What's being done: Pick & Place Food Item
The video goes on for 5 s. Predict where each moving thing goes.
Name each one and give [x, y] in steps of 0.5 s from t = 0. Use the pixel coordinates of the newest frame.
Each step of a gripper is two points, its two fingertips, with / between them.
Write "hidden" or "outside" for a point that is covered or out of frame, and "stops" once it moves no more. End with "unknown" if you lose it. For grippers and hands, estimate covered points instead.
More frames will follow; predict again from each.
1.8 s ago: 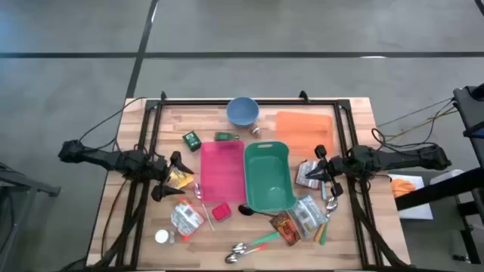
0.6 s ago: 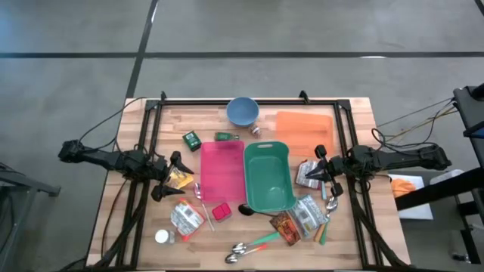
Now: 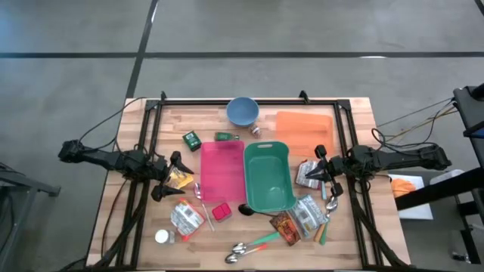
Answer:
robot's left gripper: [194, 175]/[185, 194] [194, 175]/[185, 194] [194, 175]/[185, 194] [194, 175]/[185, 194] [191, 164]/[184, 185] [189, 151]/[182, 168] [190, 157]/[180, 176] [190, 156]/[179, 172] [191, 152]/[181, 167] stops
robot's right gripper: [305, 178]/[304, 177] [305, 178]/[304, 177] [305, 177]/[305, 176] [306, 150]/[306, 150] [307, 151]/[307, 151] [310, 147]/[309, 147] [306, 153]/[306, 153] [305, 154]/[305, 154] [304, 158]/[304, 158] [297, 169]/[297, 169] [295, 173]/[296, 173]

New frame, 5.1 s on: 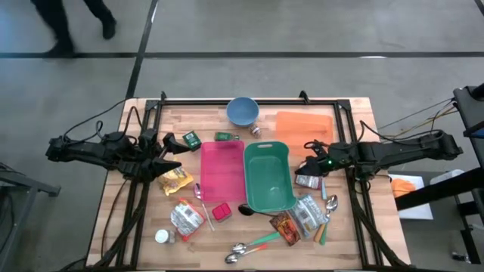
silver and maroon snack packet: [309, 175] [309, 175] [309, 175] [309, 175] [308, 175] [308, 175] [308, 175] [306, 175] [309, 169] [312, 164] [317, 148]
robot's right gripper: [294, 174]/[296, 175] [303, 170]/[310, 170] [318, 171]/[325, 171] [316, 168]/[323, 168] [316, 170]/[323, 170] [313, 170]/[320, 170] [315, 170]/[315, 170] [310, 169]/[310, 169] [311, 164]/[311, 164] [312, 158]/[312, 158] [318, 142]/[318, 142]

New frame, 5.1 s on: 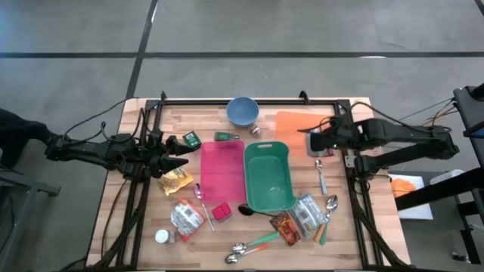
silver and maroon snack packet: [319, 144] [329, 132] [329, 131] [326, 134] [323, 134] [322, 138] stops
robot's left gripper: [195, 150]/[189, 162] [195, 150]/[189, 162] [195, 150]/[189, 162] [195, 150]/[189, 162] [195, 150]/[189, 162] [195, 151]/[189, 162] [195, 151]/[189, 162] [195, 151]/[189, 162] [195, 153]/[190, 162] [199, 150]/[199, 160] [202, 153]/[202, 163]
robot's right gripper: [322, 137]/[322, 137] [332, 122]/[332, 122] [327, 127]/[327, 127] [324, 129]/[324, 129] [324, 128]/[324, 128] [326, 131]/[326, 131] [327, 135]/[329, 134] [323, 138]/[332, 133] [321, 138]/[333, 135] [317, 159]/[329, 155] [319, 178]/[331, 172]

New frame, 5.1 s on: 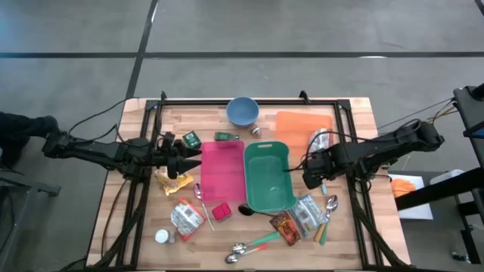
spoon with light blue handle: [321, 177] [321, 177] [321, 177] [321, 177] [321, 177] hidden hidden [283, 165] [275, 172] [273, 176] [272, 178]
robot's left gripper: [202, 153]/[202, 163] [202, 153]/[202, 164] [202, 153]/[202, 163] [202, 153]/[202, 163] [202, 153]/[202, 163] [202, 153]/[202, 163] [202, 153]/[202, 163] [202, 157]/[201, 167] [203, 161]/[200, 171] stops
robot's right gripper: [317, 182]/[328, 177] [319, 186]/[327, 183] [322, 186]/[324, 185] [321, 186]/[322, 186] [317, 185]/[318, 184] [315, 174]/[316, 174] [298, 165]/[299, 165] [280, 170]/[281, 170] [276, 177]/[277, 177] [275, 183]/[276, 182] [275, 185]/[276, 184]

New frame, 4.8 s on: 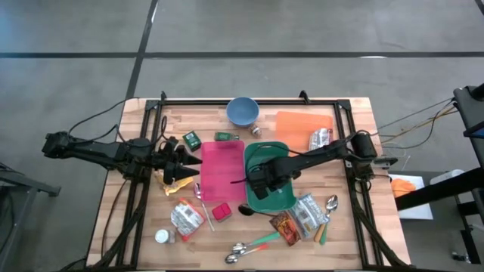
robot's left gripper: [203, 163]/[199, 174] [203, 163]/[199, 174] [203, 163]/[199, 174] [203, 163]/[199, 174] [203, 163]/[199, 171] [198, 152]/[201, 162] [190, 164]/[194, 179] [176, 174]/[181, 191] [178, 171]/[183, 189] [180, 172]/[186, 190] [179, 172]/[183, 185]
robot's right gripper: [275, 184]/[276, 183] [276, 184]/[276, 184] [275, 185]/[278, 183] [273, 188]/[281, 182] [271, 183]/[281, 175] [270, 169]/[281, 161] [275, 162]/[286, 153] [290, 149]/[301, 141] [293, 150]/[304, 142] stops

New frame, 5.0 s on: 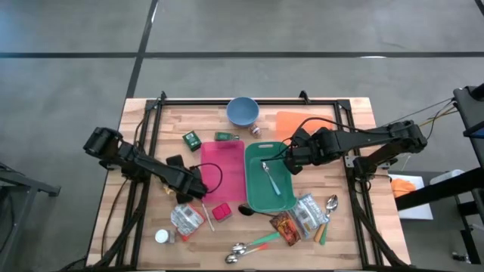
yellow snack packet: [175, 178] [174, 182] [173, 182] [179, 179] [192, 177] [206, 176] [214, 175] [214, 175] [215, 175] [216, 173] [221, 169]
robot's left gripper: [179, 172]/[183, 185] [180, 178]/[180, 178] [180, 181]/[180, 181] [187, 176]/[187, 176] [203, 171]/[203, 171] [213, 167]/[213, 168] [217, 169]/[217, 169] [219, 169]/[219, 169] [219, 168]/[219, 169] [219, 162]/[220, 173] [219, 160]/[220, 172]
robot's right gripper: [295, 153]/[306, 143] [295, 153]/[306, 143] [295, 153]/[305, 143] [267, 161]/[271, 147] [243, 165]/[243, 150] [228, 174]/[225, 158] [221, 178]/[217, 163] [218, 167]/[218, 166] [218, 166]/[218, 166] [218, 164]/[218, 164] [221, 158]/[221, 158]

